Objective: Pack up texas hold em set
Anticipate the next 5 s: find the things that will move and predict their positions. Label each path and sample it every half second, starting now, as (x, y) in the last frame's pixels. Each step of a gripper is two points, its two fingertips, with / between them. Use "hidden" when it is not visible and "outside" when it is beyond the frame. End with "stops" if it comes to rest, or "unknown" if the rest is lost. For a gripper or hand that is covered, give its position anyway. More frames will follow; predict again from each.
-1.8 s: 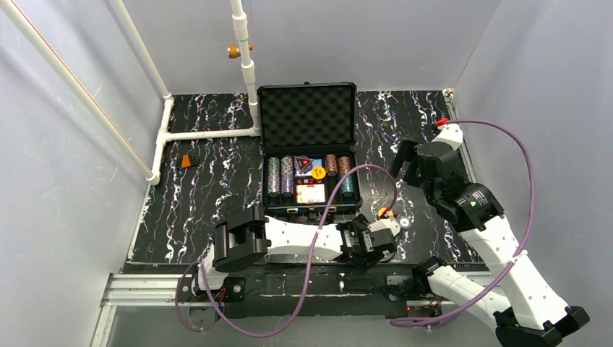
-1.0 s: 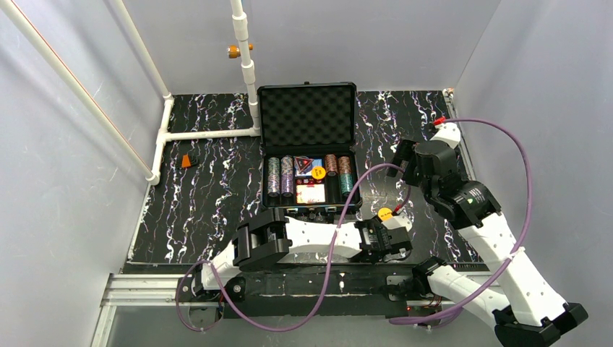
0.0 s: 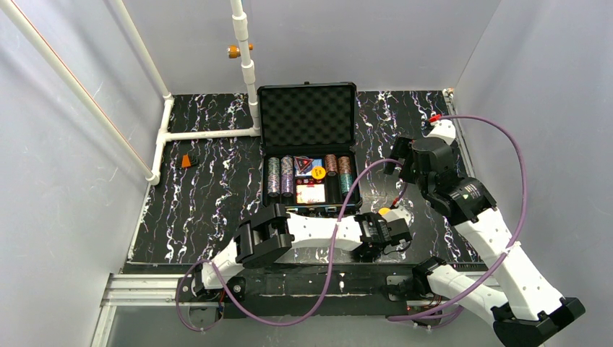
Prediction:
left gripper: (377, 254)/(362, 257) (377, 251)/(361, 254) (376, 248)/(361, 252) (375, 239)/(360, 243) (364, 216)/(350, 220) (354, 187)/(340, 192) (339, 171)/(326, 177) (328, 168)/(316, 174) (325, 170)/(313, 176) (322, 175)/(310, 180) (318, 182)/(304, 185)
right gripper: (386, 172)/(403, 180) (385, 168)/(402, 176) (384, 164)/(400, 172) (380, 159)/(397, 167) (373, 152)/(391, 160) (372, 148)/(389, 157) (374, 157)/(390, 165) (374, 164)/(391, 171) (374, 165)/(391, 173) stops

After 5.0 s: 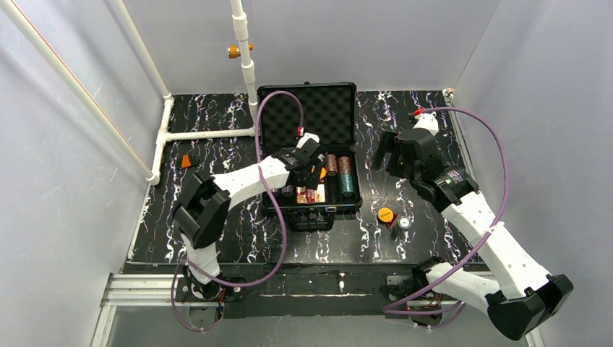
left gripper: (317, 183)/(304, 186) (294, 182)/(276, 184) (286, 164)/(238, 146) stops
right gripper: (374, 169)/(391, 175) (373, 175)/(390, 180) (366, 189)/(384, 192) (365, 199)/(387, 202) (373, 202)/(399, 206) (373, 204)/(399, 207) (373, 207)/(399, 210) (373, 209)/(398, 212) (374, 211)/(396, 213) stops

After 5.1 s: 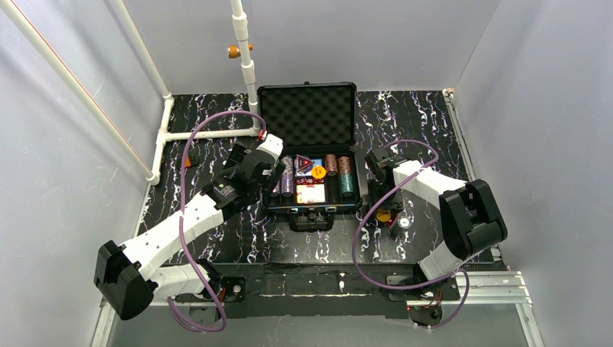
yellow round blind button: (384, 214) (381, 206) (376, 198) (369, 190) (337, 186) (313, 196) stops
left gripper: (284, 166)/(238, 147) (284, 166)/(238, 147) (284, 166)/(237, 146) (283, 166)/(236, 146) (276, 163)/(228, 146) stops
right gripper: (374, 213)/(393, 214) (372, 205)/(390, 206) (368, 196)/(385, 197) (361, 188)/(378, 188) (329, 185)/(345, 185) (305, 195)/(322, 195) (304, 195)/(320, 194) (303, 195)/(320, 194) (300, 193)/(322, 191) (307, 182)/(330, 181) (337, 186)/(361, 186)

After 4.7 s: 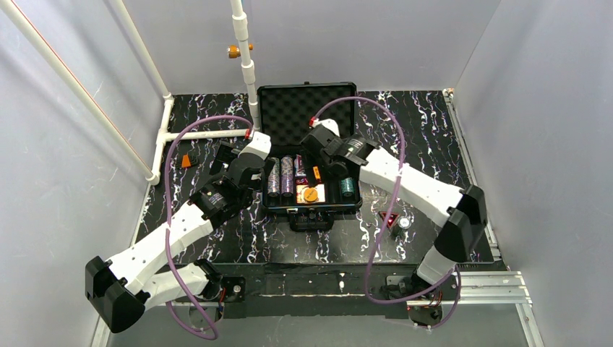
right gripper: (323, 179)/(346, 178) (347, 190)/(371, 191) (371, 201)/(397, 203) (373, 206)/(401, 211) (371, 211)/(400, 213) (371, 215)/(399, 216) (373, 215)/(399, 217) stops

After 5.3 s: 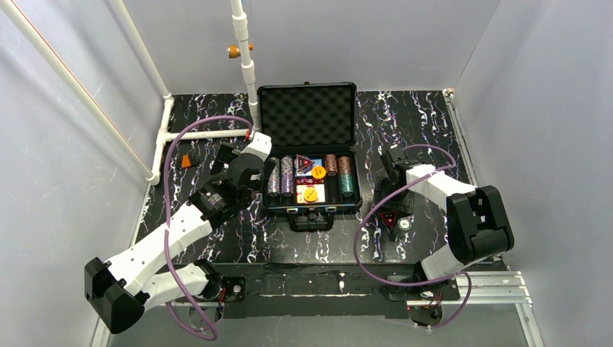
red and black triangular marker: (389, 220) (389, 220) (388, 219) (388, 215) (385, 201) (376, 188) (353, 187) (331, 194) (315, 204) (310, 200) (311, 192)
left gripper: (273, 162)/(224, 146) (273, 162)/(224, 146) (273, 162)/(224, 146) (273, 162)/(224, 146) (273, 162)/(224, 146) (272, 162)/(223, 146) (267, 161)/(216, 147) (262, 160)/(211, 148) stops
right gripper: (376, 215)/(399, 216) (378, 217)/(397, 217) (378, 217)/(396, 217) (379, 213)/(396, 213) (375, 197)/(394, 197) (367, 184)/(385, 184) (344, 185)/(362, 183) (321, 192)/(339, 190) (305, 202)/(323, 199) (299, 200)/(317, 196) (300, 193)/(318, 189)

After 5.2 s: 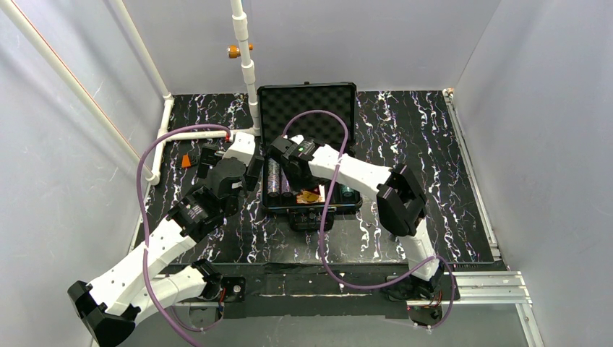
right gripper: (301, 191)/(319, 188) (298, 194)/(317, 191) (296, 194)/(317, 190) (294, 191)/(316, 186) (292, 188)/(315, 183) (313, 190)/(337, 187) (357, 207)/(381, 208) (386, 220)/(411, 224) (390, 223)/(413, 227) (393, 223)/(413, 227) (396, 223)/(412, 227)

